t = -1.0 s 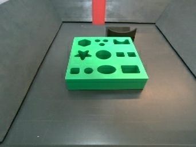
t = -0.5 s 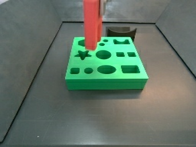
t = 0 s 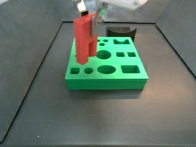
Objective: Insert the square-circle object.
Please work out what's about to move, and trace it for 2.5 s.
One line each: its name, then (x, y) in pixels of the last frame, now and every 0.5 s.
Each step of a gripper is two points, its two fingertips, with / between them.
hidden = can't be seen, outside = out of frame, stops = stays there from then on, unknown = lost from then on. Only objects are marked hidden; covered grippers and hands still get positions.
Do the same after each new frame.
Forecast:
red square-circle peg: (86, 37) (80, 47) (80, 55) (81, 55) (81, 60) (76, 66)
gripper: (96, 33)/(83, 28) (87, 46)/(79, 39) (84, 55)/(81, 47) (82, 56)/(84, 48) (82, 61)/(84, 52) (77, 67)/(79, 59)

